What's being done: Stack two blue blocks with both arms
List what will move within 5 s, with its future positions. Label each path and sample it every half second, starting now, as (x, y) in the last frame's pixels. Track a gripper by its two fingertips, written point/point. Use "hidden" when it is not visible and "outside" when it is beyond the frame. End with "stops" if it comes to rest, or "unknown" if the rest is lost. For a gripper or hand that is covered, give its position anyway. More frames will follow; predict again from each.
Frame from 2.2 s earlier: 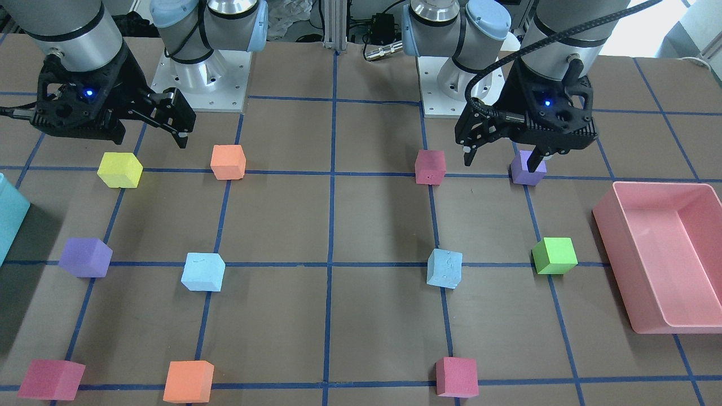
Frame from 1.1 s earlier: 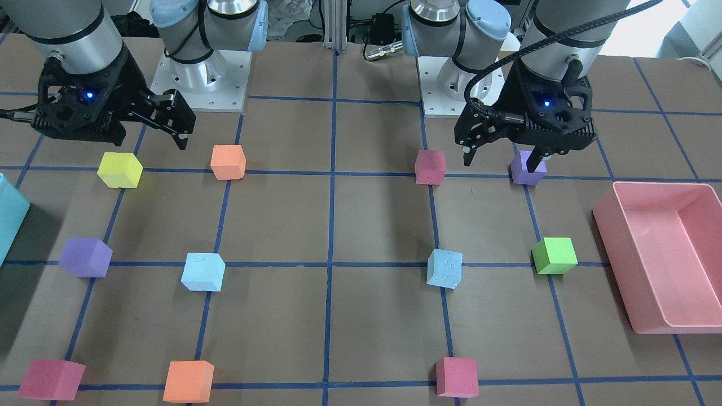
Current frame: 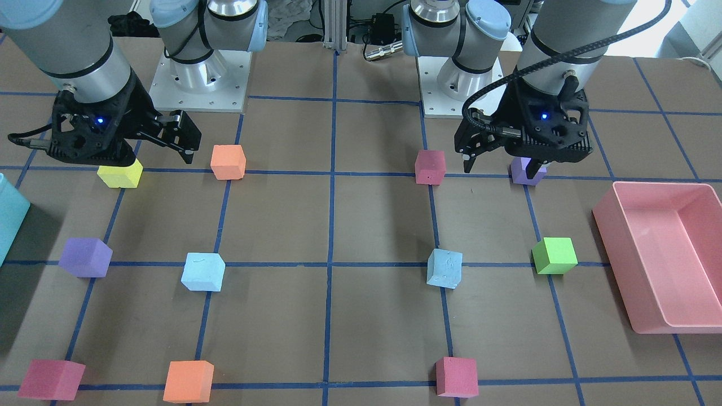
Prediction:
light blue block: (203, 272) (203, 272) (203, 272) (203, 272) (201, 274) (213, 281) (260, 301) (306, 321) (320, 325) stops
light blue block: (444, 268) (444, 268) (444, 268) (444, 268) (444, 268) (444, 269) (443, 269) (442, 269) (446, 276) (451, 285) (449, 294)
robot's left gripper: (524, 176)/(468, 170) (522, 179)/(465, 173) (518, 185)/(463, 179) (498, 224)/(449, 218) (478, 259)/(434, 254) (469, 266)/(428, 261) (463, 268)/(425, 263) (455, 271)/(430, 268) (460, 277)/(436, 274) (466, 284)/(440, 282) (471, 290)/(447, 288)
robot's right gripper: (189, 160)/(132, 157) (199, 210)/(146, 207) (212, 252)/(166, 250) (222, 264)/(178, 262) (220, 277)/(180, 275) (216, 283)/(188, 281) (268, 299)/(239, 296) (323, 322)/(296, 319) (334, 324)/(307, 322) stops

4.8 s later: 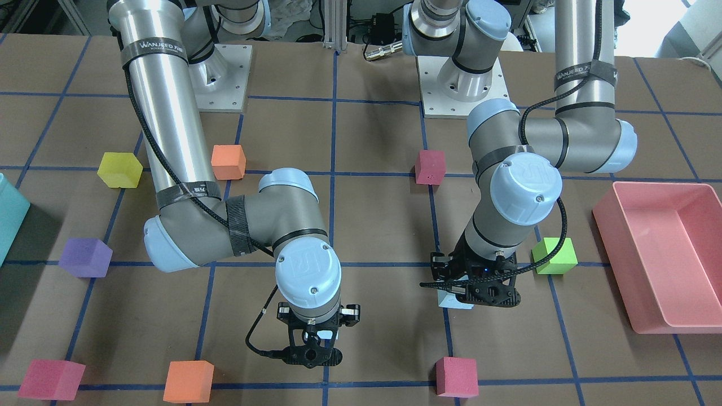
light blue block: (455, 291) (438, 300) (422, 309) (406, 318) (364, 319) (323, 319) stops
robot's left gripper: (469, 288)/(445, 286) (475, 293)/(450, 291) (472, 298)/(447, 296) (425, 312)/(399, 311) (362, 311)/(336, 310) (337, 308)/(312, 307) (331, 318)/(306, 317) (333, 320)/(308, 320) (337, 320)/(312, 320) (344, 319)/(300, 319) (374, 305)/(321, 304)
robot's right gripper: (334, 324)/(308, 322) (340, 326)/(301, 325) (328, 327)/(279, 324) (238, 291)/(181, 284) (210, 215)/(150, 210) (208, 196)/(151, 191) (191, 187)/(132, 181) (196, 160)/(141, 153) (197, 154)/(142, 147) (190, 153)/(133, 147) (193, 152)/(136, 148)

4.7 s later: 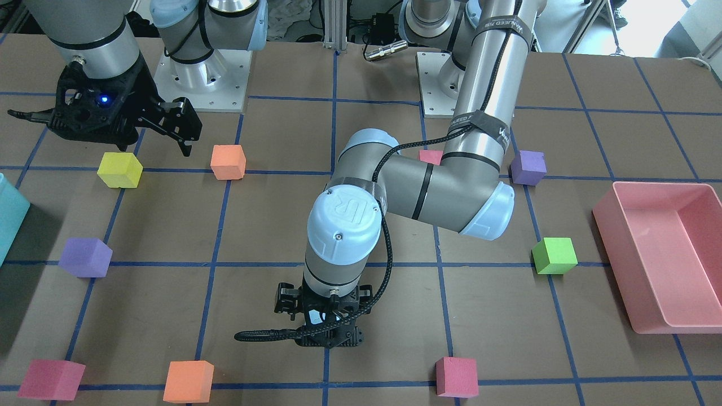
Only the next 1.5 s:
robot's left gripper: (346, 317)/(296, 316) (429, 280)/(373, 277) (507, 185)/(448, 180) (521, 169)/(465, 165)

